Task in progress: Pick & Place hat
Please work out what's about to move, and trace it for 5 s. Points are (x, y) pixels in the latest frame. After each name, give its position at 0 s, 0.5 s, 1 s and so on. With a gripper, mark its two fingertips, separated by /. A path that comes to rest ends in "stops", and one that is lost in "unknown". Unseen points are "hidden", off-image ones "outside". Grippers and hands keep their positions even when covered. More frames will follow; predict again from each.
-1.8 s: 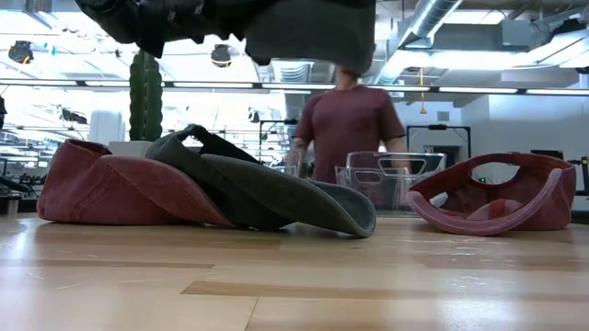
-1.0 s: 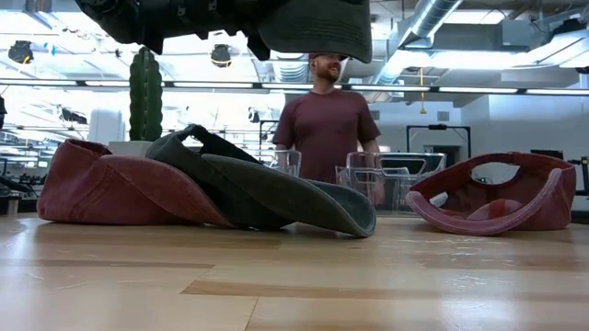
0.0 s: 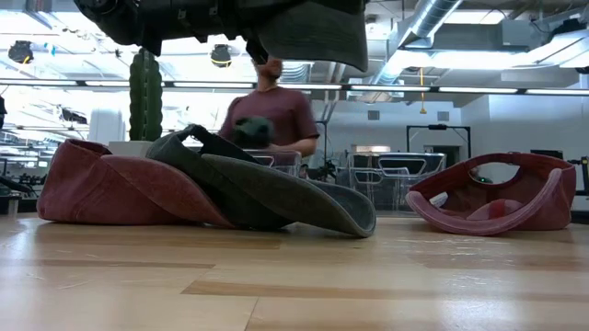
dark grey baseball cap: (313, 19) (315, 17) (315, 15) (313, 15) (312, 27) (313, 35) (317, 38) (316, 42) (318, 40) (321, 43) (331, 46)
robot's left gripper: outside outside outside outside (295, 2)/(294, 0) (301, 21)/(300, 21) (301, 26)/(300, 25) (301, 39)/(300, 38) (301, 34)/(301, 33) (302, 32)/(301, 30) (305, 31)/(301, 16)

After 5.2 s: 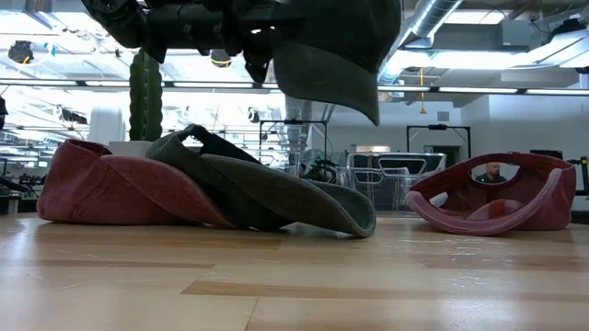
dark grey baseball cap: (338, 48) (360, 63) (380, 91) (379, 109) (375, 140) (372, 164) stops
robot's left gripper: (305, 34)/(300, 17) (304, 36)/(300, 18) (304, 36)/(299, 18) (304, 36)/(300, 18) (305, 35)/(300, 16) (305, 35)/(300, 16) (305, 34)/(300, 16) (305, 34)/(300, 16) (305, 33)/(300, 15) (305, 11)/outside (280, 2)/outside
robot's right gripper: outside (373, 20)/(373, 20) (379, 51)/(379, 51) (376, 73)/(375, 73) (370, 109)/(369, 109) (371, 130)/(370, 130) (371, 129)/(370, 130) (377, 130)/(373, 129) (382, 100)/(380, 99) (373, 43)/(372, 50) (384, 17)/(375, 35)

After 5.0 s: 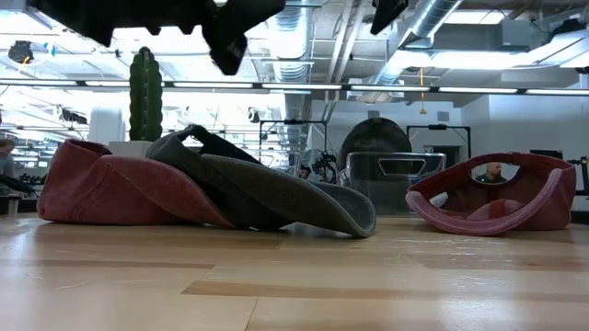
dark grey baseball cap: (258, 185) (258, 185) (258, 185) (257, 185) (259, 183) (283, 151) (339, 75) (363, 42) (367, 37) (371, 32) (373, 26)
faded red baseball cap: (144, 187) (144, 187) (144, 187) (144, 187) (140, 186) (132, 185) stops
robot's left gripper: (280, 2)/outside outside outside outside outside outside outside outside (273, 20)/(277, 5) (280, 63)/(288, 55) (310, 54)/(322, 47)
robot's right gripper: (384, 17)/(375, 35) (371, 89)/(364, 99) (345, 87)/(330, 99) (274, 171)/(274, 158) (292, 213)/(295, 205) (332, 120)/(332, 120) (404, 18)/(404, 18) outside outside outside outside

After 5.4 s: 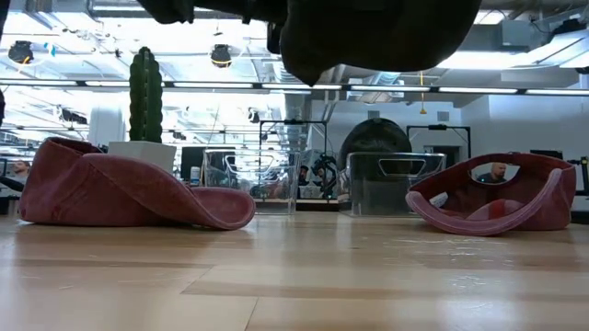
dark grey baseball cap: (375, 20) (373, 19) (370, 17) (365, 16) (363, 17) (361, 15) (348, 7) hidden hidden hidden hidden
robot's left gripper: (345, 17)/(355, 5) (332, 43)/(344, 36) (353, 23)/(362, 14) (333, 14)/(343, 11) outside outside outside outside outside outside outside

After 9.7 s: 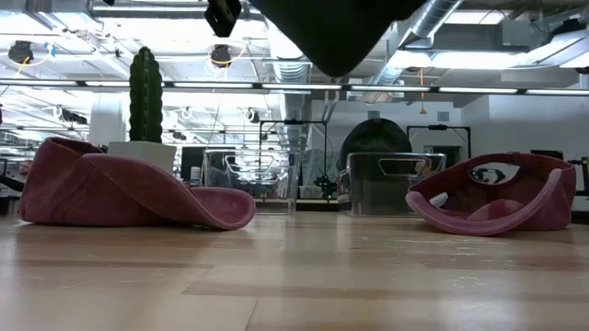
dark grey baseball cap: (337, 13) (337, 12) (338, 11) (375, 17) (395, 30) (388, 55) (381, 80) (375, 100) (376, 118) (377, 133) (375, 145)
robot's right gripper: outside outside outside outside outside (396, 6)/(395, 7) (375, 40)/(374, 41) (364, 64)/(364, 65) (369, 75)/(369, 76) (365, 93)/(365, 93) (365, 109)/(365, 109)

